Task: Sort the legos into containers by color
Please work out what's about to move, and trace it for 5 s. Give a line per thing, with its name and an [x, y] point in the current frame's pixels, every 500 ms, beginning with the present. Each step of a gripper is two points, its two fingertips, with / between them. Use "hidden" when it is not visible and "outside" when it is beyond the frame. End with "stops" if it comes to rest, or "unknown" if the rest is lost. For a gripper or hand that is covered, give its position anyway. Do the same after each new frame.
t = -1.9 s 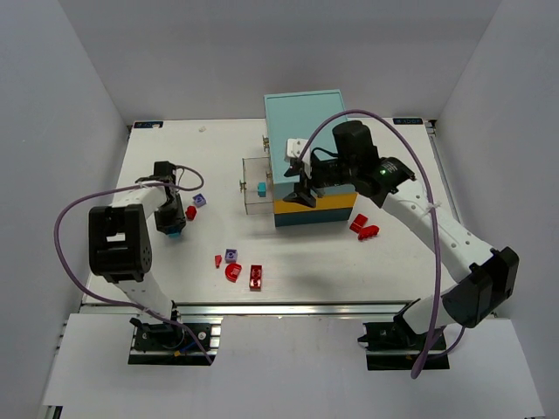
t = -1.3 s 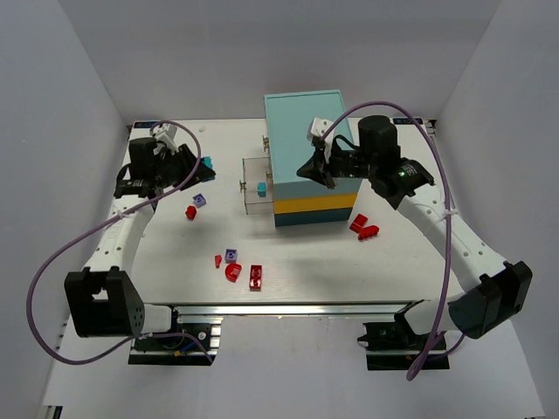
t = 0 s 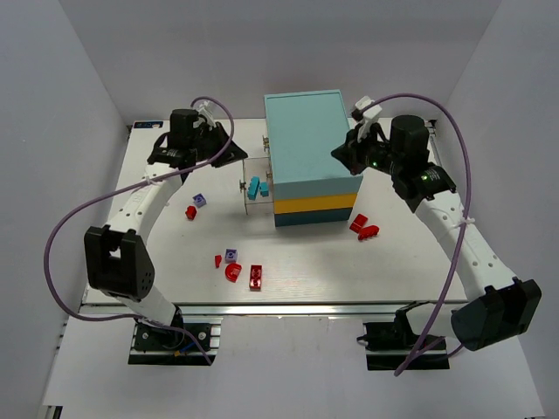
long teal lego brick: [253, 188] [253, 188] [256, 188] [263, 187] [270, 187] hidden hidden hidden hidden hidden hidden
clear drawer with brass knob: [259, 186] [259, 186] [262, 186] [269, 185] [280, 184] hidden hidden hidden hidden hidden hidden
robot's left gripper: [246, 155]/[246, 155] [224, 182]/[230, 179] [229, 191]/[234, 189] [245, 193]/[250, 190] [261, 192]/[265, 189] [258, 193]/[263, 190] [240, 168]/[248, 162] [254, 153]/[262, 145] [257, 145]/[263, 138] [264, 142]/[267, 135] [264, 144]/[266, 139]
robot's right gripper: [332, 152]/[332, 152] [342, 138]/[359, 135] [346, 143]/[359, 144] [348, 143]/[353, 143] [348, 143]/[352, 143] [343, 145]/[354, 145] [342, 146]/[355, 145] [340, 150]/[352, 147] stops

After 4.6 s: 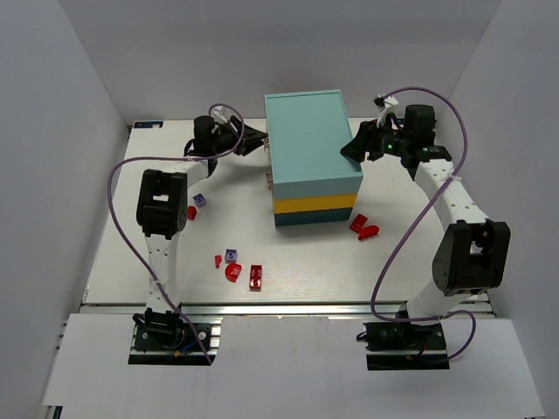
clear drawer with brass knob: hidden hidden hidden hidden hidden hidden hidden hidden [269, 143] [261, 144] [256, 144]
robot's left gripper: [264, 142]/[267, 135] [264, 144]/[266, 140] [264, 142]/[264, 141] [250, 152]/[252, 147] [256, 147]/[258, 137] [263, 150]/[265, 140] [267, 144]/[267, 138] [266, 144]/[267, 139] [254, 145]/[255, 140] [242, 146]/[242, 141] [236, 149]/[237, 139]

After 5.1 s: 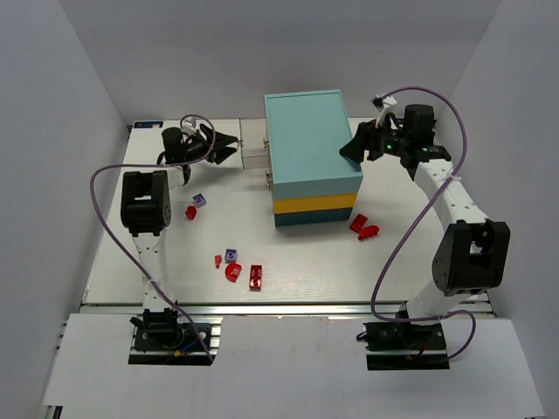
robot's left gripper: [236, 149]/[237, 139] [226, 149]/[228, 138] [201, 156]/[210, 145] [183, 185]/[198, 176] [176, 220]/[193, 209] [169, 241]/[188, 229] [166, 252]/[186, 239] [165, 256]/[186, 242] [166, 259]/[187, 245] [171, 258]/[190, 244] [175, 254]/[192, 239]
robot's right gripper: [340, 152]/[353, 145] [340, 158]/[354, 149] [361, 179]/[372, 160] [353, 244]/[346, 217] [303, 260]/[295, 244] [282, 283]/[263, 262] [271, 279]/[249, 264] [270, 279]/[247, 268] [265, 278]/[248, 271] [274, 280]/[265, 275] [224, 197]/[222, 185]

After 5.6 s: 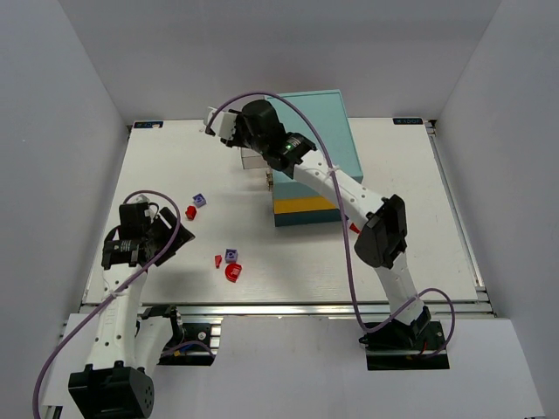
robot's left gripper: [175, 250]/[192, 236] [177, 248]/[194, 233] [177, 248]/[195, 234] [177, 248]/[195, 234] [177, 248]/[195, 234] [177, 248]/[195, 234] [182, 243]/[195, 231] [176, 221]/[193, 210] [181, 208]/[193, 202] [186, 221]/[199, 215] [186, 211]/[192, 208]
robot's right gripper: [240, 131]/[244, 120] [244, 130]/[246, 120] [254, 127]/[256, 117] [254, 130]/[255, 120] [253, 130]/[256, 118] [252, 130]/[256, 117] [242, 126]/[249, 107] [272, 197]/[270, 186] [295, 217]/[295, 205] [300, 214]/[300, 201] [303, 214]/[303, 201]

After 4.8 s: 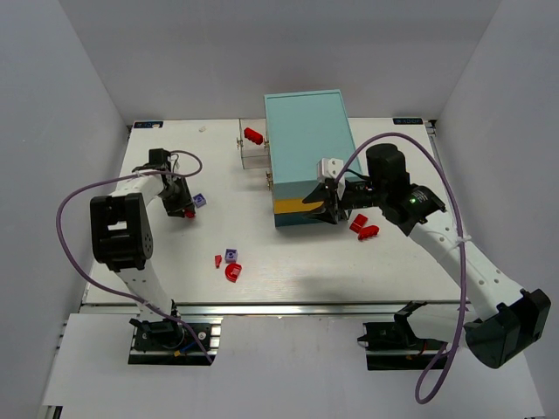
small red lego block: [190, 212] [195, 190] [224, 145] [248, 129] [253, 145] [256, 152] stops
robot's left gripper: [185, 215]/[194, 212] [188, 206]/[194, 203] [216, 138]/[221, 135] [248, 129]/[255, 126] [245, 123]/[256, 117] [210, 157]/[230, 148] [196, 215]/[217, 204] [193, 225]/[214, 213] stops
robot's right gripper: [302, 215]/[302, 202] [305, 213]/[306, 201] [317, 193]/[317, 193] [336, 176]/[337, 175] [357, 171]/[361, 169] [364, 197]/[384, 185] [381, 239]/[383, 223] [376, 238]/[372, 219] [365, 241]/[361, 225] [364, 234]/[362, 227] [368, 237]/[365, 229]

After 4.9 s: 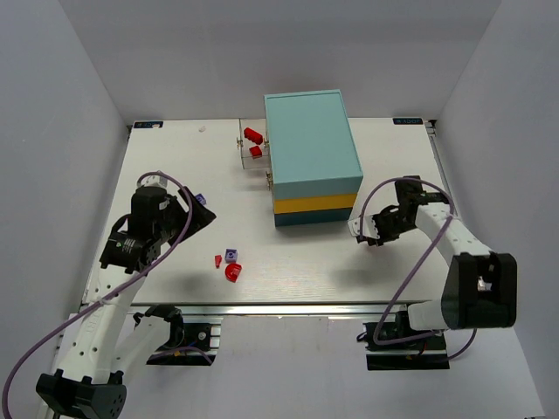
long curved red lego piece: hidden hidden [269, 168] [234, 130] hidden hidden hidden hidden hidden [269, 150] [269, 150]
robot's left gripper: [193, 228]/[213, 215] [193, 229]/[213, 216] [189, 232]/[210, 219] [185, 236]/[206, 222] [185, 237]/[205, 222] [184, 240]/[204, 225] [193, 241]/[212, 227] [214, 254]/[223, 247] [219, 275]/[239, 263] [223, 275]/[244, 269] [231, 274]/[244, 272]
robot's right gripper: [369, 239]/[367, 231] [331, 220]/[329, 211] [239, 151]/[241, 141] [234, 121]/[240, 116] [238, 122]/[243, 117] [246, 117]/[252, 112] [246, 121]/[255, 113] [241, 155]/[243, 131] [277, 228]/[269, 198] [289, 225]/[285, 194] [294, 219]/[292, 188]

